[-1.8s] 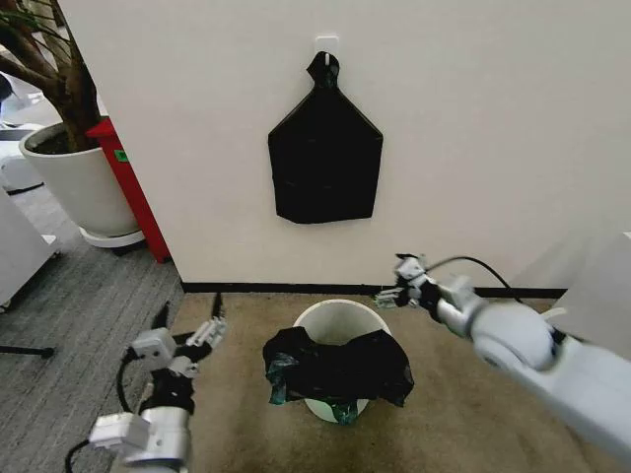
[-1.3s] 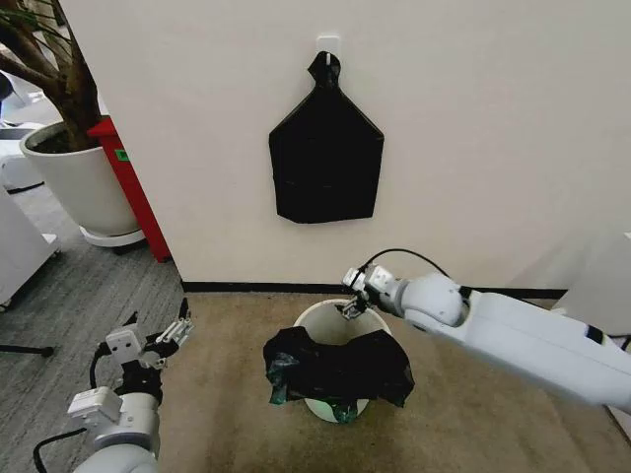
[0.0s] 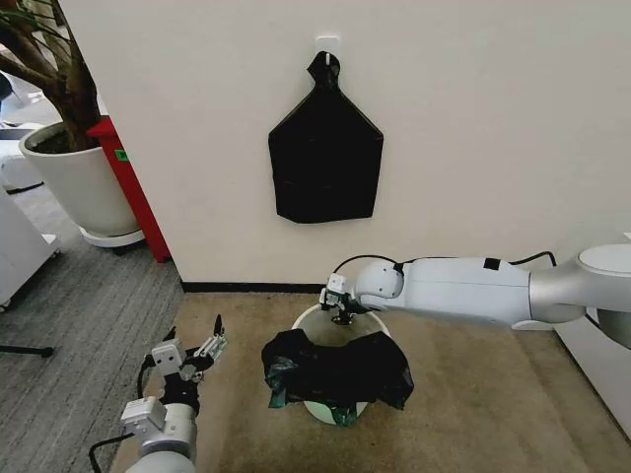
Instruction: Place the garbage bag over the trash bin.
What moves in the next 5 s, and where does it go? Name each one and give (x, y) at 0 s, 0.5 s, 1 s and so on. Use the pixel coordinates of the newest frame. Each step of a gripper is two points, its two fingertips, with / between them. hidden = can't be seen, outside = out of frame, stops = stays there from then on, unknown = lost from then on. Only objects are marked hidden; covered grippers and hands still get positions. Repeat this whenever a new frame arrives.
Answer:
black garbage bag: (336, 372) (323, 374) (296, 346) (302, 332) (312, 333) (310, 339) stops
pale green trash bin: (340, 363) (338, 363) (321, 350) (328, 347) (335, 351) (334, 355) stops
robot's left gripper: (175, 330)/(217, 318) (175, 330)/(217, 318) (183, 331)/(224, 320) (186, 335)/(227, 324) (188, 341)/(229, 330) (194, 343)/(234, 333) (194, 342)/(234, 332) (213, 325)/(249, 318) (233, 336)/(264, 329) (253, 341)/(280, 333) (236, 333)/(266, 324)
robot's right gripper: (335, 310)/(332, 322) (342, 316)/(340, 322) (349, 333)/(348, 333) (363, 325)/(363, 325) (372, 347)/(372, 347) (378, 357)/(374, 356) (381, 339)/(358, 335) (401, 268)/(358, 280) (369, 266)/(328, 285) (363, 271)/(323, 291) (323, 275)/(283, 282)

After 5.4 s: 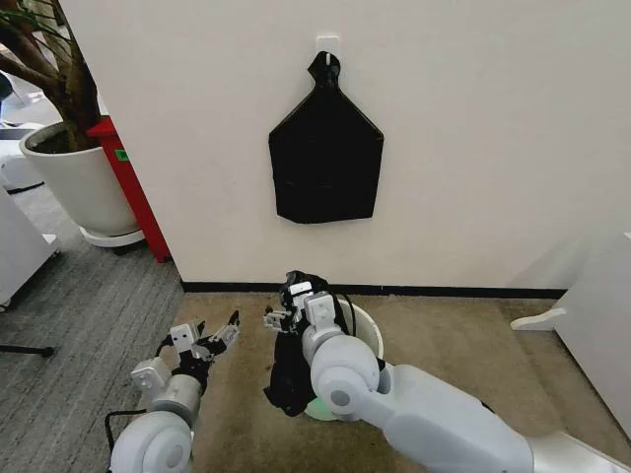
robot's left gripper: (203, 324)/(235, 313) (191, 321)/(223, 309) (189, 321)/(221, 309) (193, 322)/(225, 310) (214, 329)/(245, 320) (251, 344)/(279, 338) (261, 337)/(288, 330) (266, 338)/(290, 330) (275, 343)/(295, 339) (283, 343)/(304, 340) (295, 344)/(300, 344)
robot's right gripper: (309, 295)/(270, 305) (313, 311)/(277, 322) (315, 319)/(286, 327) (304, 322)/(294, 325) (301, 322)/(301, 322) (302, 313)/(302, 313) stops

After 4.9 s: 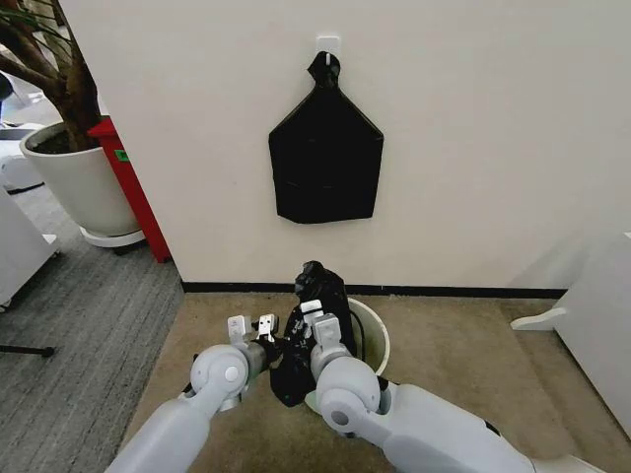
black garbage bag: (314, 334) (308, 337) (305, 331) (302, 319) (297, 317) (295, 313) (292, 309) (281, 305) (270, 292) (264, 277) (266, 277)
pale green trash bin: (338, 356) (330, 358) (325, 356) (314, 350) (303, 337) (296, 326) (294, 320) (282, 314) (271, 299) (266, 284) (267, 284)
robot's left gripper: (295, 343)/(303, 342) (289, 345)/(289, 345) (277, 337)/(278, 337) (270, 339)/(270, 339) (249, 333)/(250, 333) (251, 319)/(251, 319) (251, 320)/(252, 320) (237, 320)/(238, 320) (226, 306)/(227, 306) (222, 296)/(222, 296) (226, 301)/(227, 301)
robot's right gripper: (302, 312)/(302, 312) (301, 310)/(301, 310) (304, 297)/(304, 297) (347, 299)/(347, 299) (364, 307)/(363, 307) (358, 331)/(358, 331) (357, 329)/(354, 330) (375, 298)/(350, 303) (353, 293)/(315, 286) (320, 297)/(284, 282) (305, 292)/(278, 282)

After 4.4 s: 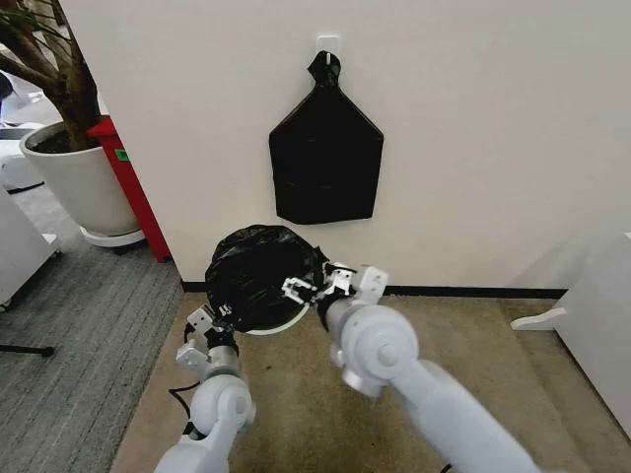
black garbage bag: (264, 277) (265, 277) (266, 278) (266, 277) (260, 272) (262, 274) (269, 276) (269, 279) (270, 281) (269, 284) (267, 290)
robot's left gripper: (221, 297)/(221, 297) (225, 301)/(226, 301) (226, 299)/(227, 299) (224, 298)/(224, 298) (215, 294)/(215, 294) (219, 295)/(219, 295) (232, 308)/(233, 308) (229, 311)/(229, 310) stops
robot's right gripper: (327, 293)/(292, 278) (308, 294)/(276, 281) (297, 292)/(285, 287) (291, 287)/(290, 287) (305, 301)/(305, 301) (320, 316)/(320, 316) (333, 314)/(333, 314) (343, 312)/(342, 311) (386, 272)/(362, 271) (386, 288)/(347, 287) (353, 321)/(315, 321)

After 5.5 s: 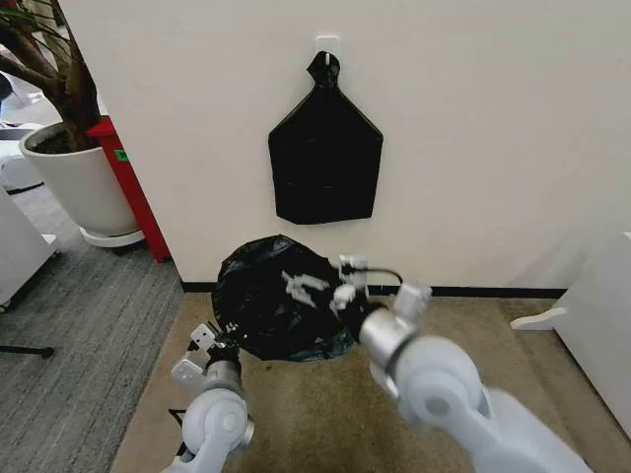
black garbage bag: (281, 299) (289, 315) (291, 316) (293, 316) (294, 316) (293, 314) (294, 313) (296, 316) (296, 316) (293, 314) (290, 312)
pale green trash bin: (280, 302) (289, 316) (291, 317) (293, 317) (294, 317) (294, 317) (295, 319) (297, 324) (298, 326) (295, 323) (292, 319)
robot's left gripper: (231, 318)/(231, 317) (238, 322)/(239, 321) (241, 322)/(241, 321) (242, 323)/(242, 323) (242, 322)/(242, 322) (243, 323)/(243, 322) (244, 324)/(245, 324) (243, 313)/(244, 313) (241, 314)/(242, 314) (234, 312)/(235, 312) (234, 319)/(235, 319)
robot's right gripper: (319, 256)/(281, 258) (280, 226)/(255, 263) (264, 234)/(254, 274) (269, 247)/(268, 275) (271, 267)/(271, 274) (263, 266)/(263, 267) (259, 230)/(259, 230) (269, 227)/(269, 227) (279, 229)/(279, 230) (263, 203)/(260, 220) (264, 172)/(244, 212)

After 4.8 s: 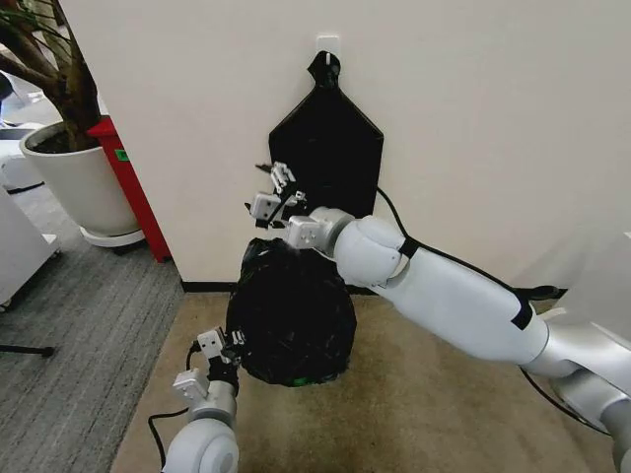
black garbage bag: (292, 313) (286, 311) (285, 310) (290, 311) (296, 315) (297, 318) (286, 308) stops
pale green trash bin: (294, 320) (288, 317) (287, 316) (292, 316) (298, 321) (299, 323) (288, 315) (284, 316) stops
robot's left gripper: (236, 318)/(236, 318) (229, 312)/(230, 312) (228, 309)/(229, 309) (233, 309)/(233, 309) (239, 311)/(240, 311) (239, 309)/(240, 309) (233, 308)/(233, 308) (231, 313)/(232, 313) (227, 315)/(228, 315) (224, 312)/(224, 312) (228, 316)/(229, 315)
robot's right gripper: (258, 168)/(249, 201) (265, 201)/(241, 238) (278, 211)/(267, 248) (297, 216)/(287, 250) (302, 212)/(292, 245) (311, 226)/(301, 257) (296, 211)/(286, 245) (294, 211)/(284, 245) (288, 208)/(277, 243) (277, 219)/(265, 255) (283, 204)/(270, 238)

